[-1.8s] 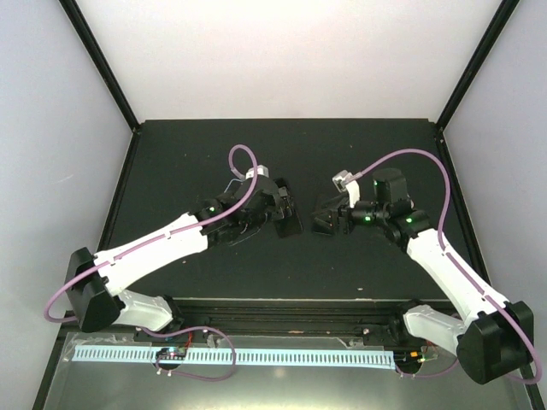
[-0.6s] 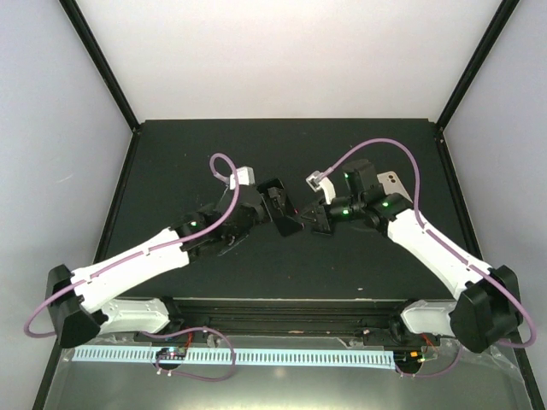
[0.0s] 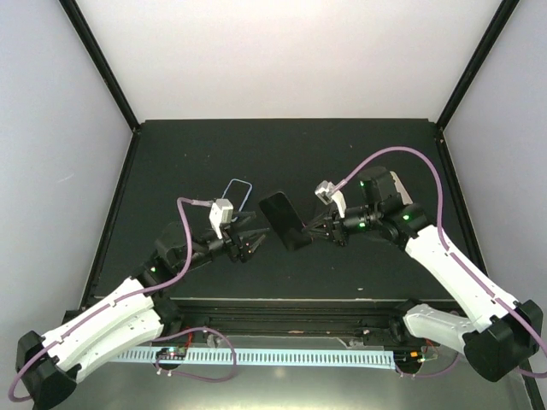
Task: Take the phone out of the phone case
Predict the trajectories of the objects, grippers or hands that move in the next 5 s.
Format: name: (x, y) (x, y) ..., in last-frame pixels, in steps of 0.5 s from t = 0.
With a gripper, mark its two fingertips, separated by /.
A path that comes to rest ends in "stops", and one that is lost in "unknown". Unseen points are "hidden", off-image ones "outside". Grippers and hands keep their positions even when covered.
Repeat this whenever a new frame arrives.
pink-edged phone: (285, 221) (285, 224) (285, 226) (284, 230) (282, 240) (282, 242) (282, 241) (282, 240) (281, 239) (280, 236) (278, 230)
black phone case: (285, 221) (285, 224) (285, 226) (284, 230) (282, 240) (282, 242) (282, 241) (282, 240) (281, 239) (280, 236) (278, 230)
robot's left gripper: (255, 215)/(269, 231) (271, 215)/(276, 227) (277, 216)/(277, 219) (276, 220)/(276, 222) (276, 230)/(275, 233) (277, 231)/(277, 233) (280, 229)/(279, 231) (281, 229)/(281, 231) (281, 228)/(280, 230) (279, 223)/(279, 224) (275, 215)/(275, 216)
robot's right gripper: (304, 231)/(304, 229) (302, 236)/(303, 234) (302, 235)/(302, 234) (306, 244)/(306, 234) (311, 270)/(308, 253) (304, 273)/(301, 261) (304, 269)/(302, 263) (305, 269)/(304, 264) (306, 267)/(305, 262) (299, 260)/(298, 251) (295, 246)/(298, 231)

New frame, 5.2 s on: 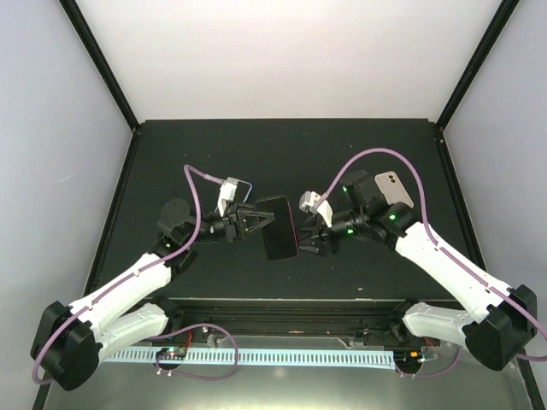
pink-edged phone: (277, 228) (280, 225) (289, 207) (297, 215) (296, 219) (297, 221) (295, 222) (292, 218) (289, 214) (285, 209) (265, 197)
black phone case: (277, 228) (280, 225) (289, 207) (298, 215) (297, 218) (299, 220) (297, 221) (295, 217) (292, 213) (290, 208) (302, 203)
robot's left gripper: (274, 217)/(274, 218) (277, 215)/(277, 216) (268, 177)/(281, 183) (258, 206)/(277, 216) (277, 230)/(296, 250) (284, 227)/(301, 246) (288, 225)/(302, 243) (288, 222)/(300, 238) (287, 224)/(291, 227) (282, 218)/(284, 220) (260, 210)/(262, 211)
robot's right gripper: (293, 245)/(297, 230) (293, 242)/(295, 234) (296, 223)/(296, 223) (303, 228)/(303, 229) (302, 231)/(303, 231) (302, 236)/(303, 236) (302, 236)/(303, 236) (301, 235)/(302, 235) (295, 226)/(296, 226) (292, 219)/(293, 219) (308, 219)/(309, 219)

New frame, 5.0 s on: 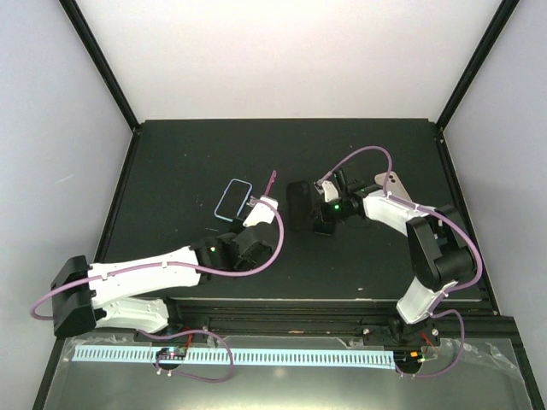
pink-edged phone: (265, 196) (269, 209) (288, 212) (297, 210) stops
black phone case: (298, 206) (348, 165) (360, 175) (360, 179) (364, 178) (371, 183) (370, 197) (368, 203) stops
robot's left gripper: (259, 210)/(261, 211) (265, 220)/(266, 221) (292, 217)/(293, 219) (298, 218)/(300, 223) (293, 219)/(305, 236) (274, 233)/(294, 251) (268, 244)/(290, 262) (232, 217)/(262, 227) (218, 186)/(248, 187) (217, 188)/(245, 188) (218, 190)/(245, 193)
robot's right gripper: (309, 219)/(309, 219) (359, 178)/(360, 178) (369, 194)/(370, 194) (367, 196)/(368, 196) (369, 196)/(370, 196) (384, 192)/(385, 192) (381, 208)/(382, 207) (372, 196)/(397, 189) (365, 176)/(395, 166) (351, 203)/(372, 190) (353, 212)/(377, 196)

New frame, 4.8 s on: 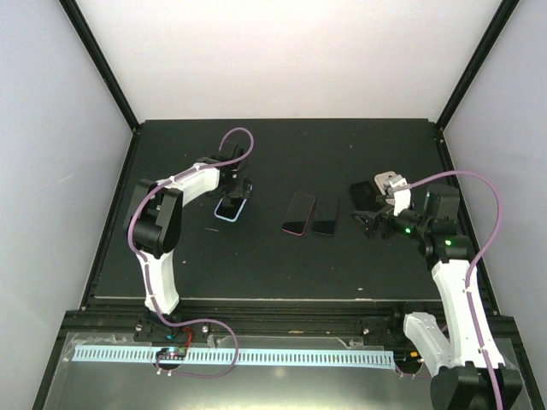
silver-edged phone: (232, 200) (235, 202) (241, 206) (245, 210) (255, 216) (279, 220) (291, 213) (291, 205) (291, 204) (293, 209) (296, 227)
light blue phone case: (232, 200) (235, 202) (241, 206) (245, 210) (255, 216) (279, 220) (291, 213) (291, 205) (291, 204) (293, 209) (296, 227)
robot's left gripper: (217, 192)/(244, 193) (226, 194)/(252, 196) (231, 209)/(258, 216) (232, 212)/(259, 217) (236, 221)/(259, 224) (274, 230)/(295, 230) (281, 211)/(304, 210) (282, 209)/(306, 207) (281, 207)/(306, 205) (261, 188)/(291, 188) (256, 214)/(271, 233)
robot's right gripper: (353, 214)/(376, 199) (353, 211)/(377, 196) (354, 211)/(378, 195) (354, 211)/(379, 195) (354, 211)/(379, 195) (352, 213)/(370, 199) (328, 232)/(339, 213) (308, 232)/(316, 217) (307, 225)/(310, 221) (311, 226)/(313, 224) (318, 246)/(319, 244)

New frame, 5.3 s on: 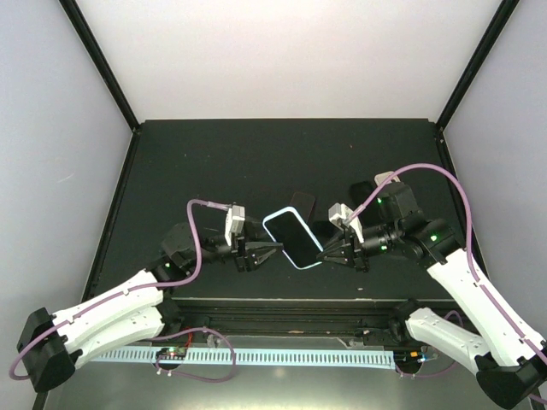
silver-edged phone: (294, 238) (294, 238) (292, 244) (290, 251) (289, 255) (290, 253) stops
light blue phone case: (294, 238) (294, 238) (292, 244) (290, 251) (289, 255) (290, 253) stops
robot's left gripper: (280, 228)/(282, 246) (284, 232)/(284, 242) (286, 235)/(286, 237) (284, 243)/(284, 245) (283, 249)/(282, 251) (283, 247)/(283, 250) stops
robot's right gripper: (318, 257)/(318, 254) (318, 257)/(318, 254) (317, 256)/(317, 254) (321, 270)/(320, 254) (325, 279)/(322, 260) (318, 282)/(315, 269) (315, 279)/(313, 273) (316, 279)/(314, 274) (315, 278)/(314, 272) (317, 279)/(315, 272) (318, 273)/(316, 268)

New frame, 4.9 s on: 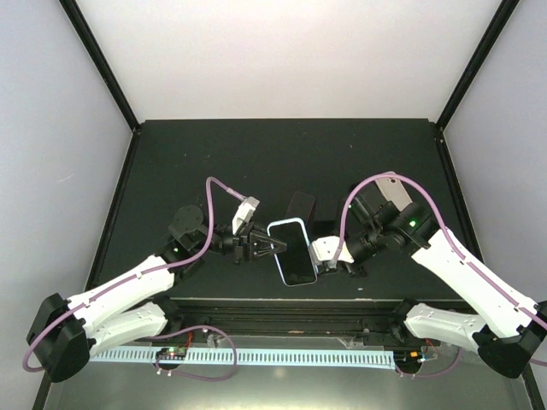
silver-edged phone: (292, 252) (291, 247) (290, 244) (292, 241) (300, 242) (308, 240) (308, 242) (309, 244) (306, 240) (300, 233) (294, 225)
light blue phone case: (292, 252) (291, 247) (290, 243) (292, 240) (301, 242) (310, 239) (311, 241) (312, 243) (316, 239) (322, 231) (327, 222)
robot's left gripper: (286, 246)/(286, 248) (285, 243)/(285, 244) (284, 237)/(283, 239) (284, 234)/(284, 236) (268, 212)/(282, 214) (280, 244)/(296, 257) (306, 261)/(316, 277) (311, 254)/(319, 268) (308, 247)/(311, 252) (308, 243)/(309, 244) (299, 230)/(301, 231)
robot's right gripper: (318, 274)/(316, 269) (314, 268)/(313, 254) (301, 255)/(301, 241) (299, 250)/(299, 247) (305, 252)/(306, 251) (315, 252)/(316, 252) (317, 256)/(318, 256) (316, 256)/(317, 256) (313, 253)/(314, 253) (313, 249)/(314, 250) (328, 233)/(329, 233)

